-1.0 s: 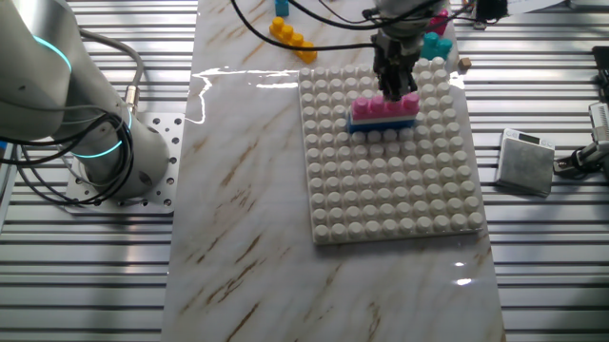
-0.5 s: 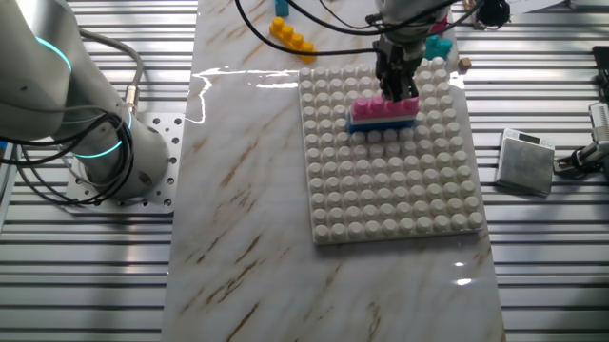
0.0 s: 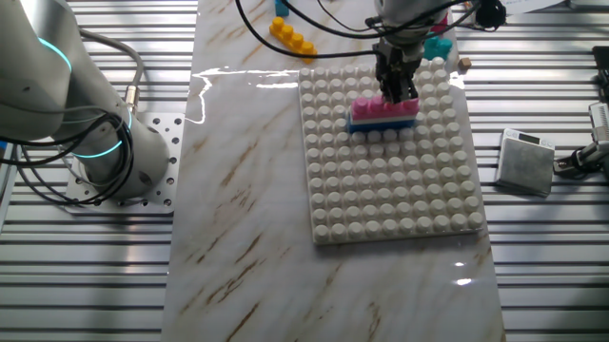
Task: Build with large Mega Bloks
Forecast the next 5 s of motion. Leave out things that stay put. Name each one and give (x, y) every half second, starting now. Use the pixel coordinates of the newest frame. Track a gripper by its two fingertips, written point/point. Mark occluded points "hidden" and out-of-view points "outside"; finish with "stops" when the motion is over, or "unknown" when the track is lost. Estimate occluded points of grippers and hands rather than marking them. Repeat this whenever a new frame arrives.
gripper: (387, 99)/(387, 99) (387, 100)/(387, 100) (389, 92)/(389, 92) (399, 82)/(399, 82) (397, 82)/(397, 82) (399, 83)/(399, 83) (426, 108)/(426, 108) (451, 138)/(451, 138) (451, 137)/(451, 137) (472, 168)/(472, 168) (494, 200)/(494, 200)

